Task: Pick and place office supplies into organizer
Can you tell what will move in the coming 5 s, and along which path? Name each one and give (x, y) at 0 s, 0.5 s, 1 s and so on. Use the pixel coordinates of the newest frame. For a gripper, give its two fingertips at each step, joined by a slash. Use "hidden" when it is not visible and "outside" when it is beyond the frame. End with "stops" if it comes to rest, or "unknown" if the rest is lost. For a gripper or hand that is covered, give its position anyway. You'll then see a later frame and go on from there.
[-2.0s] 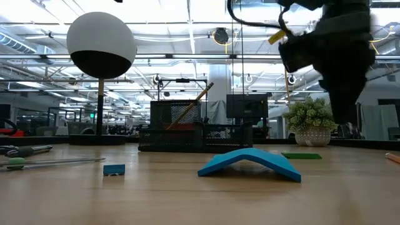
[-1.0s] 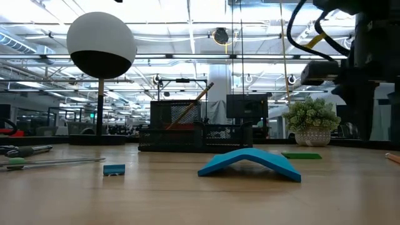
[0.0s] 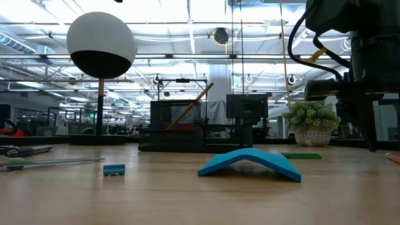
orange pencil: (396, 159) (396, 159) (396, 159) (397, 159) (397, 159) (385, 155) (354, 109) (314, 55) (270, 29) (238, 29) (217, 35)
robot's right gripper: (376, 146)/outside (385, 153)/outside (385, 155)/outside (395, 155)/outside (392, 155)/(395, 155) (369, 150)/(371, 150) (315, 108)/(316, 108) (281, 41)/(282, 42) outside (235, 6)/(236, 7) (215, 15)/(215, 15)

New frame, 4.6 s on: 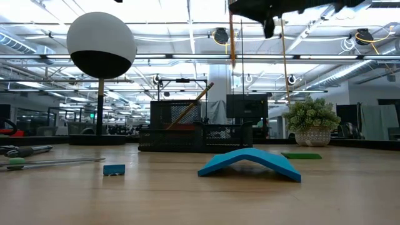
orange pencil: (232, 30) (213, 37) (194, 44) (189, 55) (187, 68) (191, 86) (191, 94) (188, 99) (185, 104) (164, 111) (164, 111)
robot's right gripper: (230, 9)/(230, 10) (211, 15)/(212, 16) (191, 23)/(192, 24) (190, 35)/(190, 35) (186, 49)/(187, 49) (190, 66)/(190, 67) (194, 76)/(195, 77) (197, 81)/(197, 82) (196, 79)/(198, 82) (195, 70)/(198, 76) (202, 41)/(204, 49)

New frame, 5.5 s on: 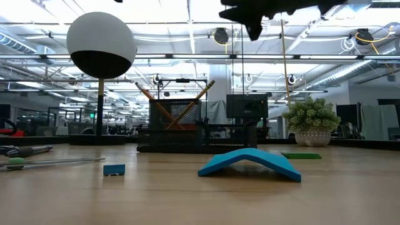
robot's right gripper: (222, 2)/(221, 13) outside outside outside outside outside (233, 45)/(238, 62) (245, 89)/(250, 100) (248, 87)/(252, 103) (245, 101)/(248, 122) (250, 117)/(252, 138)

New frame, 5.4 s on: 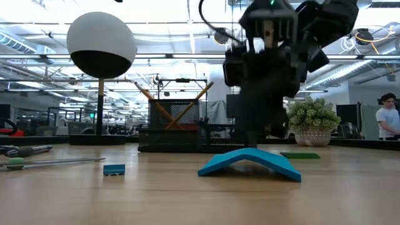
blue sticky note pad: (249, 163) (249, 163) (249, 163) (249, 163) (249, 163) (248, 164) (247, 165) (245, 166) (245, 168) (246, 170) (246, 172)
robot's right gripper: (237, 110)/(240, 127) (245, 126)/(248, 140) (252, 135)/(254, 150) (246, 136)/(252, 155) (243, 130)/(252, 155) (250, 123)/(258, 151) (254, 127)/(261, 152) (250, 135)/(258, 161) (259, 143)/(264, 160) (268, 154)/(271, 162) (274, 148)/(277, 158)

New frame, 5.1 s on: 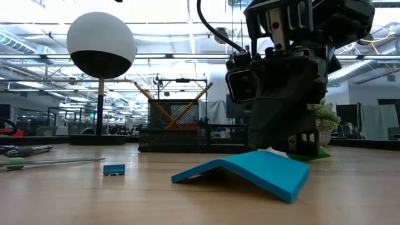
blue sticky note pad: (246, 172) (246, 173) (245, 174) (220, 179) (187, 184) (169, 187) (165, 189) (161, 191) stops
robot's right gripper: (275, 151)/(278, 163) (282, 158)/(292, 185) (279, 150)/(291, 184) (259, 162)/(272, 193) (234, 172)/(248, 202) (229, 143)/(244, 186) (233, 155)/(249, 195) (202, 107)/(218, 152) (209, 72)/(222, 115) (257, 59)/(264, 93) (269, 70)/(278, 93)

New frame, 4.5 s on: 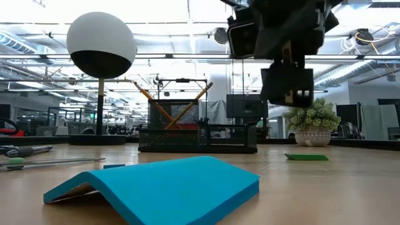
blue sticky note pad: (161, 191) (161, 191) (161, 191) (161, 191) (161, 191) (168, 190) (233, 175) (269, 168) (285, 166) (291, 165) (292, 164)
robot's left gripper: outside outside outside (41, 131)/(28, 121) outside (69, 219)/(44, 222) (179, 182)/(176, 182) (219, 161)/(219, 159) (235, 150)/(237, 148) (243, 146)/(245, 143) (251, 138)/(254, 134)
robot's right gripper: (257, 59)/(264, 93) (269, 70)/(278, 93) (263, 73)/(273, 94) (256, 73)/(265, 94) (255, 74)/(265, 94) (254, 74)/(264, 94) (254, 74)/(264, 94) (313, 122)/(331, 138) (305, 110)/(324, 133) (308, 117)/(327, 143) (317, 123)/(338, 149)

